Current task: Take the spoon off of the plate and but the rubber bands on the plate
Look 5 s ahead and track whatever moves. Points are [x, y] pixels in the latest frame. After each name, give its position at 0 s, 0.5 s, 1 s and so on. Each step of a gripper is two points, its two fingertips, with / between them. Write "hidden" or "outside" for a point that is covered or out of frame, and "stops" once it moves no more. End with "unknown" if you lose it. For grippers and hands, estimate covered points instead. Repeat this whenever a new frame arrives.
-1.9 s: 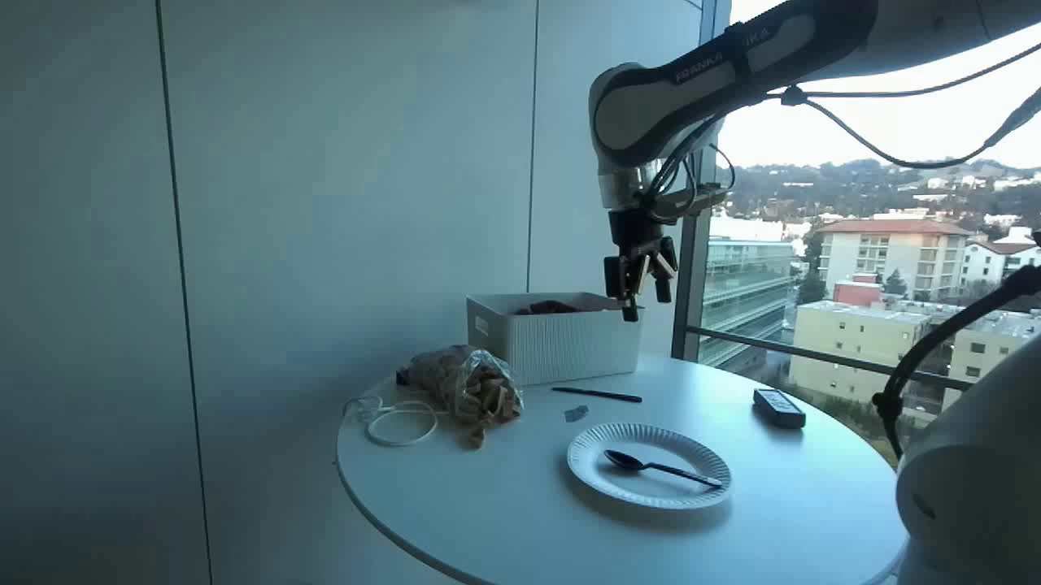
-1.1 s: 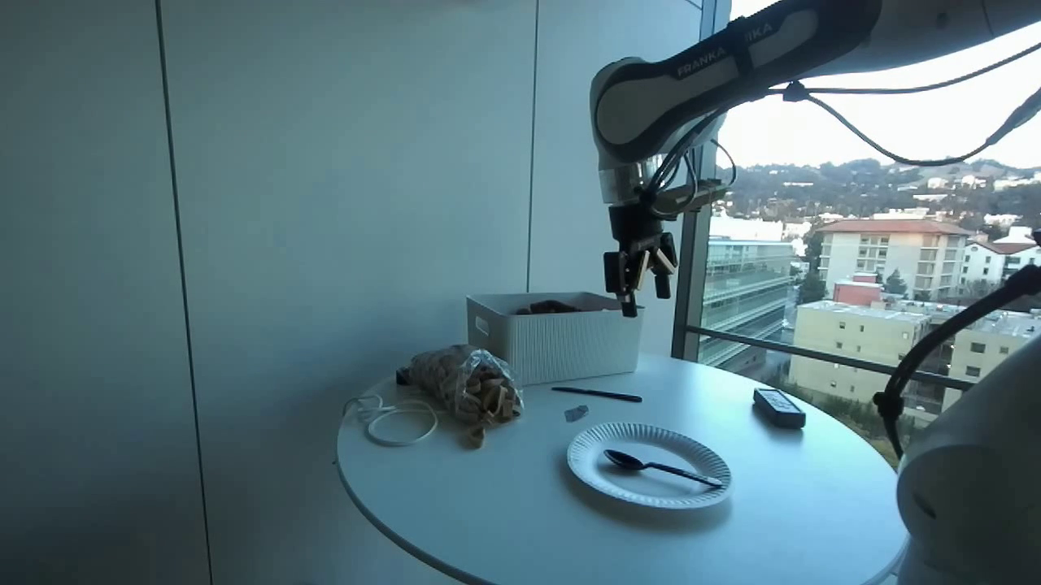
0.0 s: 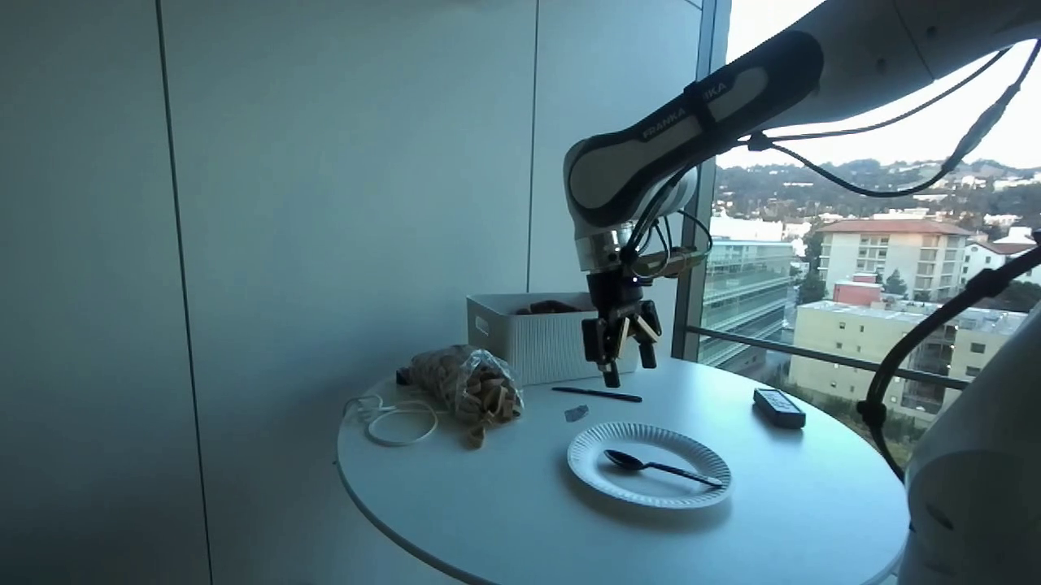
black plastic spoon: [657, 468] [657, 468] [657, 468] [641, 466] [634, 457] [635, 452] [636, 454] [636, 451] [635, 435] [656, 394] [676, 401]
gripper: [649, 367]/[616, 386] [656, 380]/[626, 401] [691, 444]/[678, 473] [676, 473]/[672, 498] [672, 474]/[670, 480] [676, 459]/[674, 464] [679, 437]/[671, 465] [676, 440]/[672, 461] [675, 447]/[675, 451] [687, 409]/[686, 413] [740, 416]/[737, 419]

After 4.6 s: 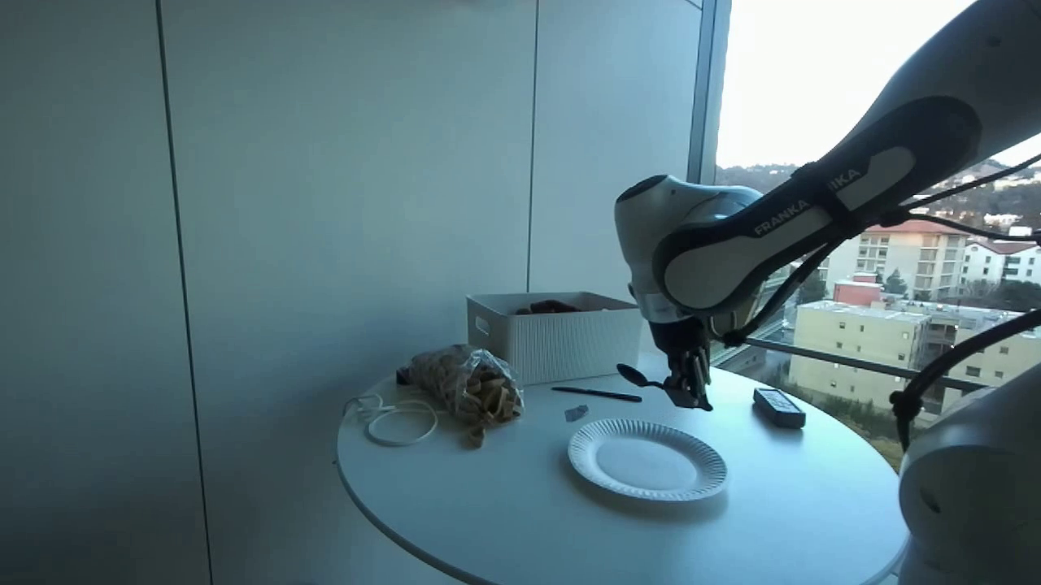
black plastic spoon: [660, 385] [680, 405] [699, 424] [712, 437] stops
gripper: [699, 405]/[698, 408] [745, 422]/[742, 426] [754, 411]/[734, 430] [725, 353]/[705, 388] [658, 368]/[647, 410] [621, 375]/[614, 417] [548, 394]/[554, 439] [514, 378]/[538, 418] [482, 379]/[514, 413] [484, 377]/[514, 407] [479, 397]/[504, 419]

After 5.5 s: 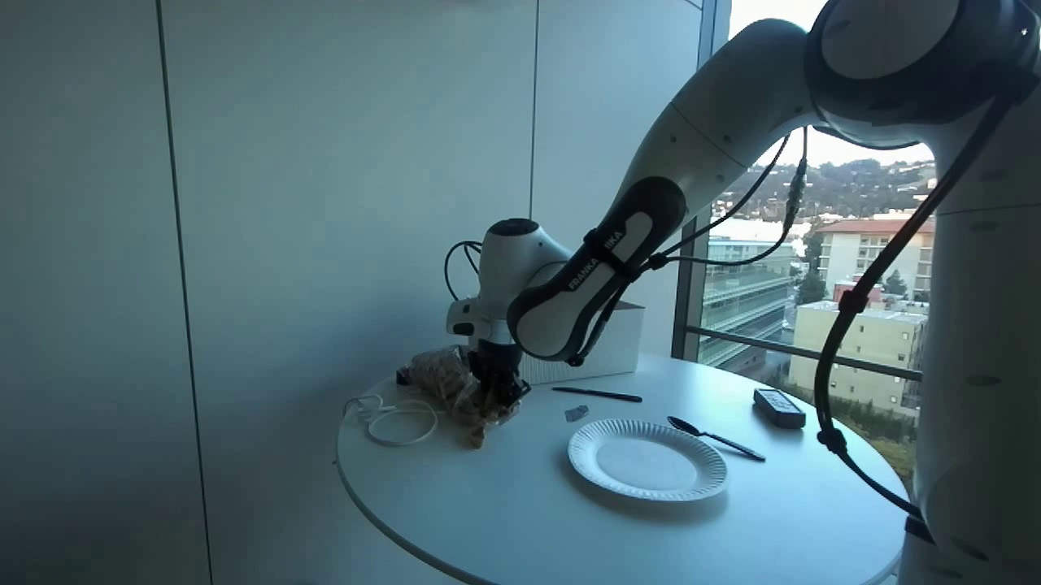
bunch of tan rubber bands: [493, 405] [504, 408] [538, 387] [617, 388] [647, 427] [649, 457] stops
bunch of tan rubber bands: [481, 411] [486, 414] [503, 416] [504, 424] stops
bunch of tan rubber bands: [488, 418] [491, 422] [506, 427] [514, 434] stops
gripper: [487, 403]/[498, 413] [506, 412]/[511, 416] [543, 387]/[548, 391] [625, 390]/[630, 394] [650, 421]/[659, 428] [644, 418]/[668, 437] [624, 406]/[659, 430] [531, 379]/[566, 415] [480, 410]/[509, 447] [485, 396]/[507, 432] [503, 409]/[523, 443]

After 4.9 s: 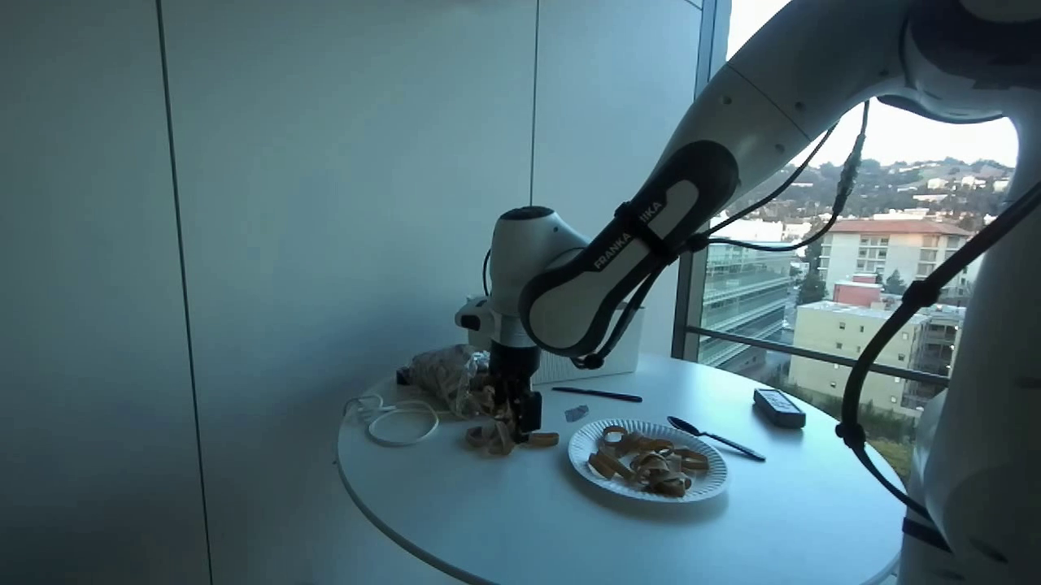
bunch of tan rubber bands: [504, 427] [504, 428] [506, 429] [523, 422] [564, 403] [603, 395] [631, 434] [633, 443] [632, 447] stops
gripper: [500, 404]/[520, 439] [503, 413]/[523, 445] [506, 424]/[516, 440] [510, 428]/[512, 431] [536, 401]/[538, 403] [611, 394]/[614, 397] [631, 434]/[638, 439] [620, 441]/[647, 460] [606, 393]/[645, 422] [544, 397]/[589, 430] [507, 398]/[536, 432]

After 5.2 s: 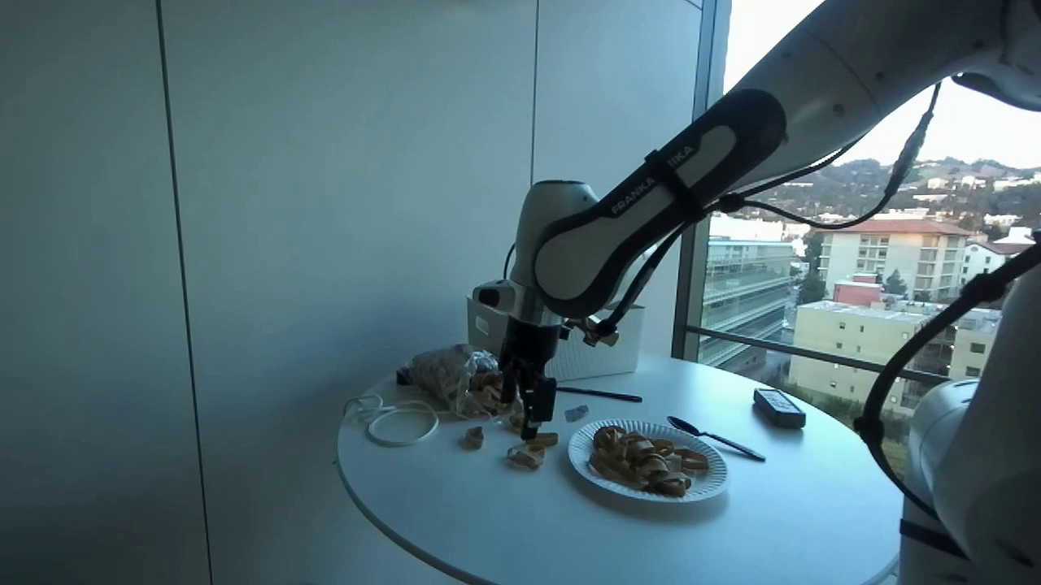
gripper: [506, 402]/[527, 436] [516, 414]/[515, 447] [524, 424]/[515, 455] [515, 433]/[511, 447] [502, 438]/[501, 439] [529, 421]/[526, 442] [541, 417]/[549, 450] [530, 428]/[545, 458] [523, 436]/[535, 458] [522, 443]/[524, 448] [519, 428]/[521, 432]

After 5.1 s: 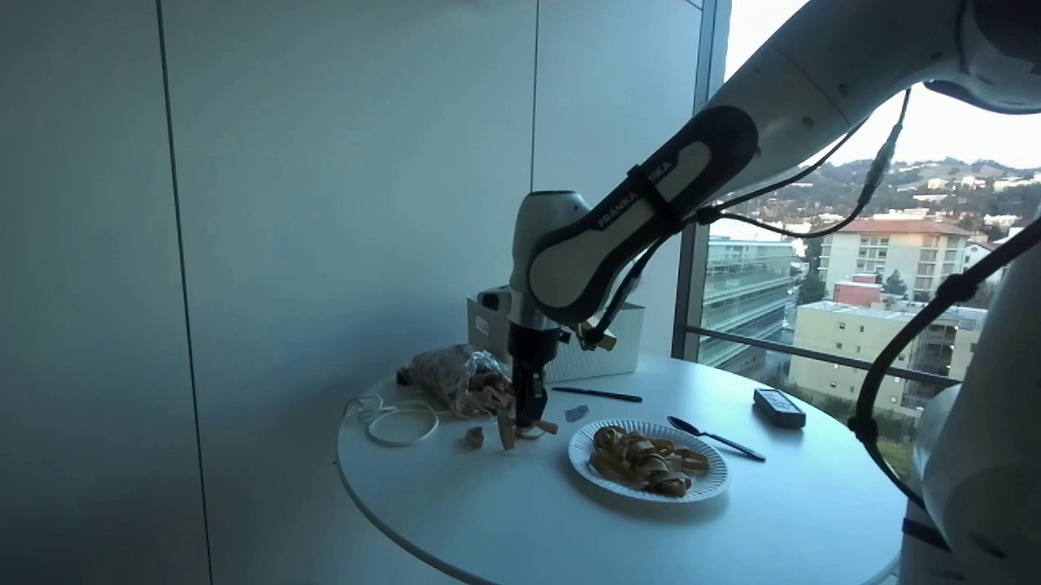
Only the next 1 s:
bunch of tan rubber bands: [524, 429] [593, 426] [654, 422]
gripper: [521, 422]/[523, 427] [582, 394]/[583, 399] [653, 423]/[655, 430]

